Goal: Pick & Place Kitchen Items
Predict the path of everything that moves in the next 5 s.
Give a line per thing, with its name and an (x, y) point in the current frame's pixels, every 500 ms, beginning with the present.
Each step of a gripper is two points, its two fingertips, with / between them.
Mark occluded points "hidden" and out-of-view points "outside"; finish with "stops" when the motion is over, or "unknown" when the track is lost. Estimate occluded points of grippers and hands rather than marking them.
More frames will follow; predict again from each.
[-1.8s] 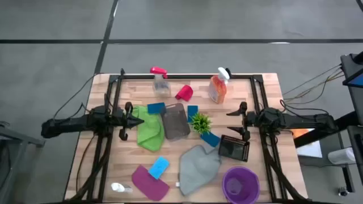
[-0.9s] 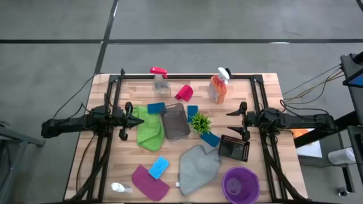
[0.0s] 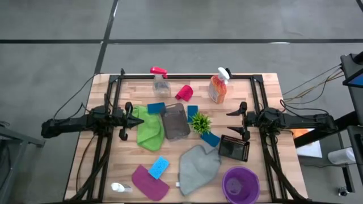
robot's left gripper: (144, 122)/(144, 122) (144, 122)/(144, 122) (144, 122)/(144, 122) (144, 122)/(144, 122) (144, 121)/(144, 121) (144, 121)/(144, 121) (144, 120)/(144, 120) (145, 116)/(144, 125) stops
robot's right gripper: (227, 127)/(226, 116) (227, 127)/(226, 116) (226, 124)/(227, 112) (227, 123)/(227, 112) (229, 118)/(229, 107) (229, 118)/(229, 108) (226, 121)/(225, 111) (215, 124)/(216, 111) (203, 109)/(207, 94) (192, 92)/(196, 78) (172, 81)/(174, 67)

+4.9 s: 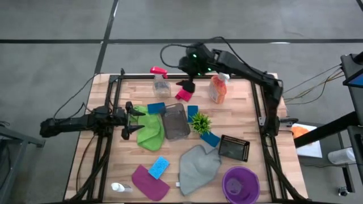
clear spray bottle with pink trigger: (161, 83) (161, 83) (161, 83) (161, 83) (161, 82) (158, 79) (171, 80) (166, 93) (164, 104) (171, 106) (172, 111)
robot's right gripper: (176, 83)/(178, 69) (169, 76)/(171, 63) (161, 79)/(163, 66) (158, 77)/(160, 67) (159, 74)/(159, 70) (158, 69)/(159, 67) (173, 69)/(173, 66) (171, 85)/(171, 83) (163, 95)/(163, 92) (177, 97)/(177, 94) (174, 102)/(174, 99)

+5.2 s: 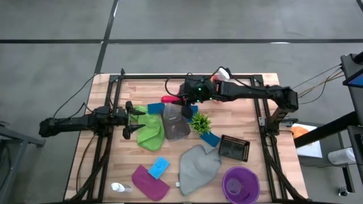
orange spray bottle with white trigger: (218, 87) (218, 87) (218, 87) (218, 87) (218, 87) (218, 87) (218, 87) (217, 86) (212, 78) (202, 65) (190, 57)
robot's right gripper: (172, 101)/(173, 99) (173, 105)/(175, 95) (178, 102)/(180, 90) (184, 93)/(188, 81) (203, 79)/(210, 70) (213, 75)/(221, 66) (218, 77)/(225, 68) (218, 78)/(223, 72) (220, 76)/(223, 73) (218, 60)/(220, 56) (209, 57)/(211, 52)

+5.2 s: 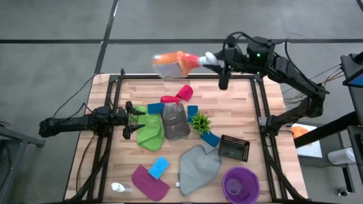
clear spray bottle with pink trigger: (171, 112) (171, 112) (171, 112) (171, 109) (171, 105) stops
orange spray bottle with white trigger: (180, 63) (174, 103) (174, 125) (177, 122) (178, 120) (178, 120) (178, 120) (178, 119) (178, 118) stops
robot's right gripper: (203, 64)/(204, 59) (199, 96)/(198, 90) (191, 116)/(189, 111) (189, 117)/(187, 112) (188, 117)/(186, 112) (187, 117)/(184, 108) (184, 118)/(181, 104) (187, 118)/(186, 106) (187, 115)/(186, 111) (184, 111)/(183, 100) (176, 114)/(176, 104)

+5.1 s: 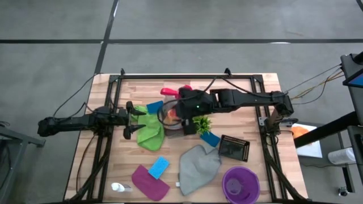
robot's left gripper: (146, 114)/(146, 126) (145, 120)/(142, 132) (141, 127)/(136, 140) (144, 140)/(138, 153) (128, 162)/(123, 172) (122, 171)/(119, 182) (123, 170)/(119, 182) (124, 168)/(118, 185) (123, 178)/(115, 197) (123, 182)/(117, 198) (120, 184)/(116, 193)
robot's right gripper: (171, 121)/(170, 112) (165, 143)/(162, 138) (185, 141)/(184, 135) (199, 140)/(197, 135) stops

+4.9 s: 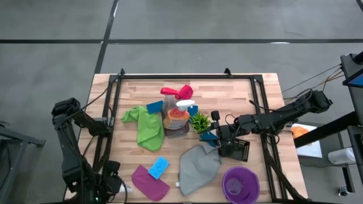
small white bottle: (121, 188) (121, 189) (132, 179) (143, 170) (153, 153) (164, 135) (169, 128) stops
robot's left gripper: (120, 183)/(116, 194) (119, 185)/(117, 191) (123, 182)/(121, 187) (137, 167)/(136, 173) (152, 140)/(151, 145) (161, 128)/(161, 133) (166, 121)/(166, 126) (167, 125)/(168, 129) (169, 121)/(169, 132) (167, 117)/(168, 129) (163, 121)/(164, 134)
robot's right gripper: (199, 140)/(198, 134) (199, 140)/(198, 135) (199, 140)/(198, 135) (199, 140)/(198, 135) (200, 144)/(199, 139) (204, 143)/(203, 138) (204, 144)/(203, 138) (204, 144)/(203, 139) (204, 144)/(203, 139) (204, 144)/(203, 139) (202, 152)/(201, 147)

